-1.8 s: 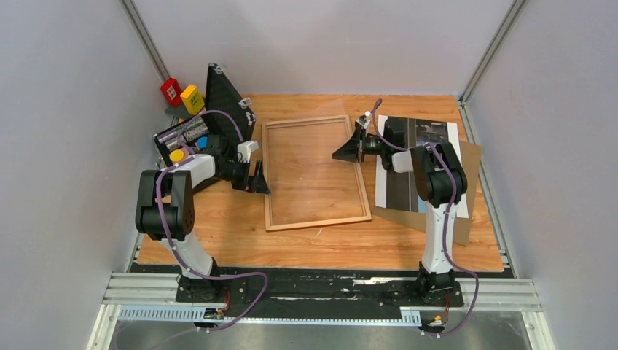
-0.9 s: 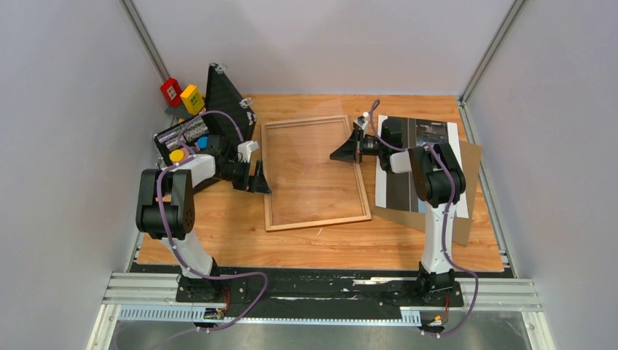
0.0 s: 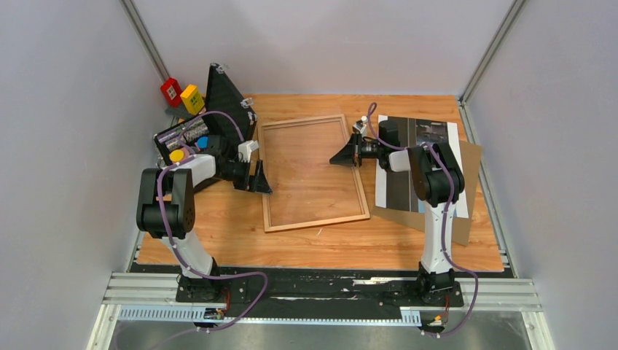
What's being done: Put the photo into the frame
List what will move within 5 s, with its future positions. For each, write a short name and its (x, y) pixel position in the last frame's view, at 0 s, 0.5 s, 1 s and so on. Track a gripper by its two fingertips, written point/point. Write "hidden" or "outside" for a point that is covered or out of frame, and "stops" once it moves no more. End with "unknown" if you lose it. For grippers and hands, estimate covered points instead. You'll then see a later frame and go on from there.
robot's left gripper: (257, 190)/(271, 192) (257, 190)/(271, 192) (258, 190)/(272, 191) (257, 190)/(273, 191) (248, 185)/(266, 190) (263, 178)/(280, 187) (283, 169)/(301, 176) (296, 168)/(314, 175) stops

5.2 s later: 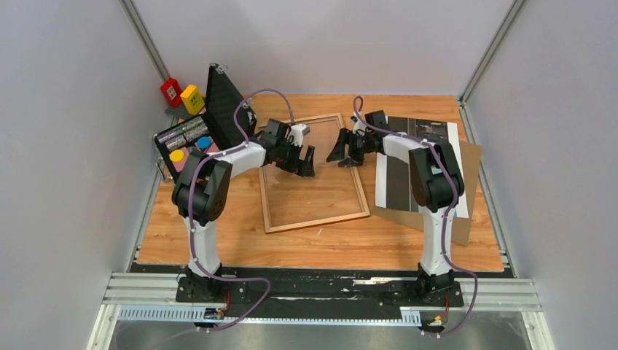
clear plastic pane: (306, 164) (308, 170) (308, 172) (308, 172) (308, 172) (308, 174) (308, 177) stops
robot's left gripper: (296, 169)/(314, 175) (296, 169)/(314, 175) (296, 169)/(314, 175) (293, 168)/(312, 175) (283, 158)/(302, 170) (274, 163)/(292, 178) (306, 143)/(324, 155) (351, 150)/(370, 156) (361, 162)/(380, 163) (367, 168)/(386, 168) (374, 172)/(392, 171)
robot's right gripper: (329, 160)/(340, 164) (339, 153)/(352, 156) (347, 151)/(361, 153) (351, 155)/(363, 156) (351, 171)/(359, 170) (354, 181)/(357, 181) (373, 166)/(391, 164) (430, 167)/(450, 173) (447, 174)/(465, 182) (450, 175)/(468, 182) (447, 173)/(463, 179)

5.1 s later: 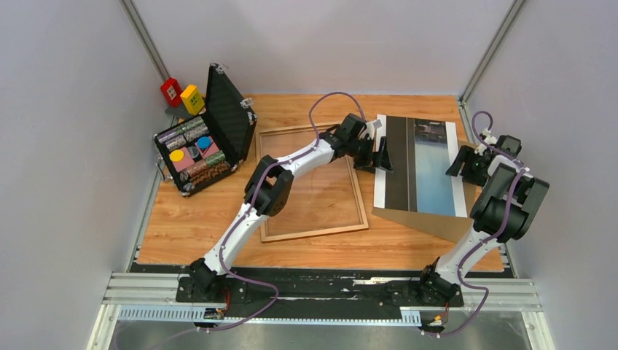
robot's left gripper: (376, 172)/(393, 172) (380, 176)/(395, 174) (379, 179)/(393, 176) (378, 184)/(391, 175) (381, 182)/(393, 170) (386, 174)/(396, 162) (389, 171)/(397, 159) (382, 176)/(396, 166) (367, 180)/(386, 176) (368, 181)/(387, 176) (376, 180)/(392, 174)
robot's right gripper: (447, 173)/(462, 179) (446, 172)/(460, 178) (445, 173)/(460, 178) (445, 173)/(459, 178) (444, 173)/(459, 178) (442, 173)/(457, 178) (441, 174)/(455, 178) (440, 174)/(455, 178) (435, 174)/(449, 178) stops

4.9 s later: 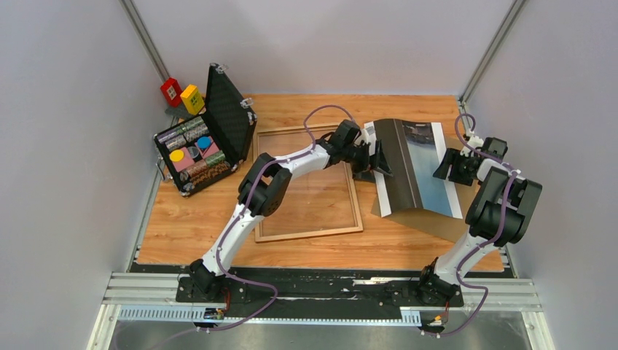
photo print: (411, 167) (414, 165) (416, 162) (419, 159) (420, 157) (421, 158) (423, 155) (423, 155) (424, 157) (410, 159) (404, 164)
robot's left gripper: (376, 181)/(392, 175) (381, 171)/(393, 164) (385, 168)/(395, 161) (391, 164)/(397, 157) (396, 162)/(401, 158) (399, 163)/(404, 160) (401, 160)/(408, 161) (400, 160)/(407, 161) (400, 164)/(407, 166) (405, 172)/(409, 174) (396, 172)/(406, 173)
robot's right gripper: (434, 175)/(448, 179) (433, 175)/(448, 179) (432, 175)/(447, 179) (432, 175)/(446, 179) (432, 175)/(446, 179) (432, 175)/(446, 179) (427, 177)/(440, 181) (419, 179)/(431, 183) (415, 181)/(426, 185) stops

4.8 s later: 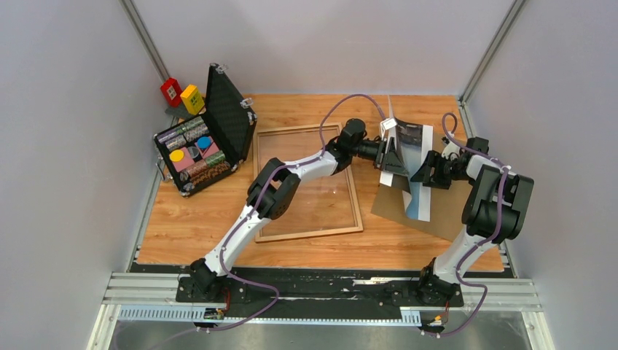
photo print: (406, 163) (401, 165) (398, 165) (397, 167) (396, 164) (388, 163) (376, 158) (362, 151) (348, 144) (348, 153) (349, 163)
robot's left gripper: (404, 173)/(409, 174) (382, 169)/(396, 171) (374, 171)/(385, 172) (368, 173)/(380, 174) (369, 175)/(370, 175) (363, 178)/(363, 178) (338, 136)/(338, 136) (303, 116)/(303, 116) (324, 164)/(324, 164) (342, 182)/(342, 182) (350, 199)/(352, 200)
robot's right gripper: (411, 179)/(422, 184) (411, 179)/(423, 184) (411, 179)/(423, 183) (411, 180)/(423, 184) (410, 180)/(422, 184) (405, 165)/(421, 167) (388, 137)/(404, 138) (378, 127)/(391, 129) (376, 133)/(386, 138) (385, 139)/(395, 150) (385, 145)/(396, 157)

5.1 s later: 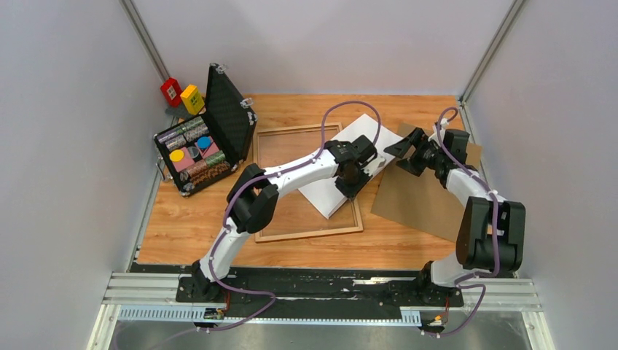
photo print: (350, 165) (352, 167) (351, 164) (341, 160) (331, 171) (334, 172) (332, 172) (330, 173) (329, 175) (327, 176) (335, 170)
robot's left gripper: (351, 199)/(353, 201) (349, 194)/(363, 207) (340, 189)/(357, 207) (303, 144)/(323, 162) (299, 142)/(319, 160) (298, 145)/(319, 163) (298, 148)/(318, 165) (296, 145)/(317, 163) (292, 143)/(313, 161) stops
robot's right gripper: (385, 149)/(396, 162) (386, 160)/(391, 166) (385, 157)/(385, 157) (378, 148)/(378, 149) (370, 160)/(370, 160) (376, 158)/(377, 160) (372, 163)/(375, 169) (366, 162)/(366, 162) (365, 150)/(365, 150) (364, 159)/(364, 159) (370, 156)/(370, 156)

